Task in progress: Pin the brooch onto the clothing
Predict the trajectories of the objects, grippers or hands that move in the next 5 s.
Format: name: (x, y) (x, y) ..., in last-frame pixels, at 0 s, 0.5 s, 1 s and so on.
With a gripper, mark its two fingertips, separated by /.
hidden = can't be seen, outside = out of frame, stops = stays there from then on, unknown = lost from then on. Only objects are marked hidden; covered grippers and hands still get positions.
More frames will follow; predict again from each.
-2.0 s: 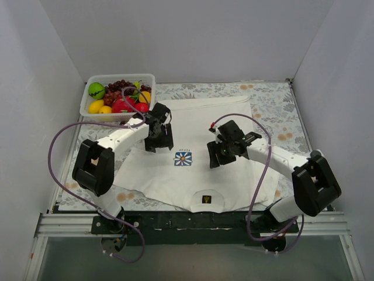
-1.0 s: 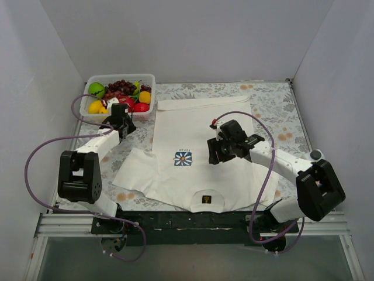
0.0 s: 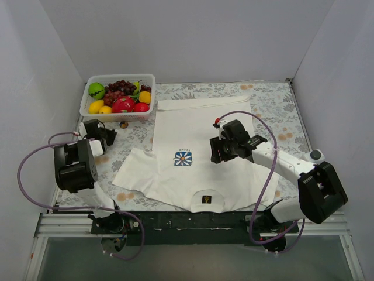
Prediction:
round brooch: (124, 125) (124, 125) (124, 125) (134, 127) (143, 129) (147, 132) stops
robot's left gripper: (116, 132)/(116, 132) (117, 128)/(117, 128) (119, 122)/(119, 121) (131, 125)/(131, 124) (139, 126)/(139, 125) (143, 129)/(143, 129) (143, 132)/(144, 130) (142, 133)/(145, 127) (146, 135)/(149, 130) (148, 135)/(149, 134) (145, 132)/(145, 132)
robot's right gripper: (211, 160)/(221, 157) (211, 158)/(220, 154) (206, 154)/(215, 150) (199, 148)/(208, 144) (183, 140)/(192, 136) (162, 134)/(167, 132) (152, 130)/(153, 130) stops

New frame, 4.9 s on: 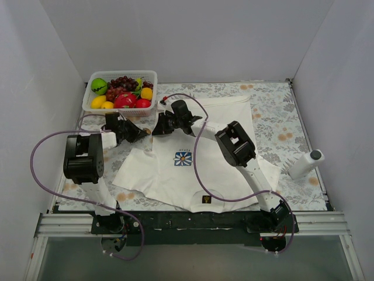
round brooch: (147, 132) (159, 126) (171, 123) (181, 128) (183, 131) (185, 131) (186, 127) hidden hidden hidden hidden
robot's left gripper: (146, 134)/(146, 133) (144, 123)/(145, 122) (170, 126)/(171, 126) (178, 130)/(178, 130) (181, 133)/(181, 133) (181, 133)/(181, 133) (170, 120)/(183, 122) (182, 114)/(202, 122) (184, 118)/(201, 125) (192, 120)/(195, 121) (191, 118)/(193, 118)
robot's right gripper: (152, 133)/(153, 133) (163, 109)/(169, 105) (184, 122)/(188, 116) (184, 127)/(186, 122) (182, 128)/(183, 125) (180, 126)/(180, 126) (182, 123)/(182, 123) (189, 116)/(189, 116) (192, 115)/(192, 115) (191, 117)/(191, 117) (193, 112)/(197, 113)

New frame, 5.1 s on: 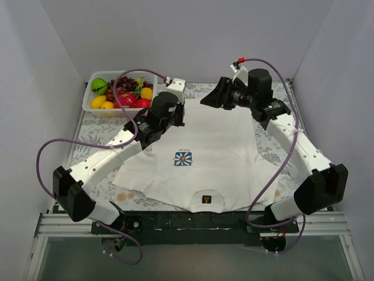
round brooch: hidden (191, 112) (194, 116) (195, 113) (195, 111) (192, 108) (194, 115) (195, 117) (195, 113) (192, 106) (189, 101)
robot's left gripper: (183, 112)/(184, 113) (184, 106)/(185, 106) (193, 113)/(193, 114) (193, 111)/(193, 111) (193, 108)/(193, 109) (189, 105)/(195, 110) (186, 105)/(192, 112) (190, 116)/(192, 119) (192, 116)/(193, 116) (189, 110)/(189, 110) (187, 103)/(187, 103)
robot's right gripper: (200, 102)/(208, 103) (201, 109)/(205, 103) (200, 111)/(201, 104) (199, 114)/(198, 110) (198, 110)/(197, 109) (194, 107)/(194, 107) (196, 112)/(196, 112) (197, 116)/(197, 116) (196, 113)/(196, 113) (202, 107)/(207, 96) (198, 106)/(203, 96)

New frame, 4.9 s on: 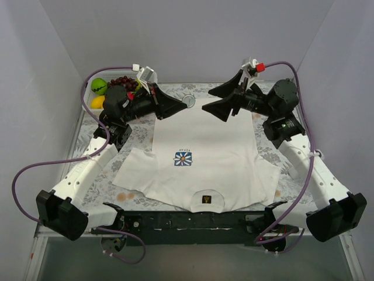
round brooch: (189, 101) (190, 101) (189, 101) (189, 108) (190, 113) stops
robot's left gripper: (186, 104)/(187, 104) (187, 104)/(188, 104) (188, 104)/(188, 105) (185, 103)/(190, 111) (188, 113)/(190, 117) (189, 114)/(189, 115) (188, 112)/(188, 112) (188, 113)/(189, 113) stops
robot's right gripper: (202, 105)/(208, 91) (197, 102)/(199, 94) (191, 102)/(191, 102) (192, 109)/(192, 109) (193, 114)/(193, 114) (193, 113)/(193, 113) (192, 117)/(192, 111) (192, 114)/(191, 112) (189, 114)/(189, 114) (188, 114)/(188, 113) (188, 111)/(188, 111)

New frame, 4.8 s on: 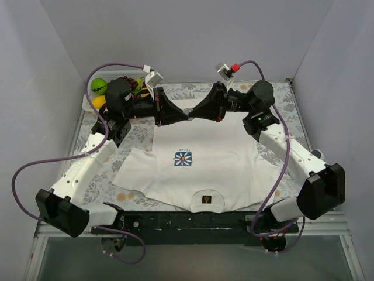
round brooch: (189, 114) (189, 108) (190, 111) (192, 111) (191, 108) (175, 105) hidden (180, 118) (187, 117) stops
robot's left gripper: (188, 116)/(188, 116) (189, 110)/(190, 110) (192, 115)/(192, 115) (191, 115)/(191, 115) (190, 112)/(190, 112) (175, 107)/(176, 107) (159, 121)/(160, 122) (181, 120)/(182, 121) (187, 121)/(187, 121) (185, 118)/(189, 122) (177, 112)/(183, 118)
robot's right gripper: (188, 113)/(188, 113) (188, 107)/(188, 107) (183, 116)/(183, 109) (202, 114)/(201, 99) (200, 115)/(200, 104) (199, 114)/(203, 106) (198, 119)/(204, 112) (190, 120)/(193, 115) (190, 116)/(190, 115) stops

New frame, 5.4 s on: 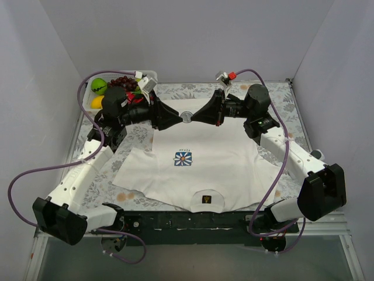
round brooch: (186, 117) (186, 117) (185, 116) (181, 119) (176, 133) hidden hidden hidden hidden hidden hidden
robot's left gripper: (179, 114)/(182, 118) (183, 116)/(185, 119) (185, 118)/(185, 118) (177, 118)/(177, 118) (175, 142)/(176, 142) (171, 166)/(172, 166) (168, 168)/(169, 169) (170, 166)/(171, 167) (171, 165)/(171, 166) (171, 170)/(172, 170) (178, 172)/(178, 172)
robot's right gripper: (191, 117)/(191, 117) (191, 117)/(191, 117) (191, 118)/(191, 118) (193, 124)/(198, 113) (205, 145)/(216, 139) (214, 160)/(227, 154) (215, 162)/(229, 156) (217, 162)/(230, 158) (224, 161)/(237, 159) stops

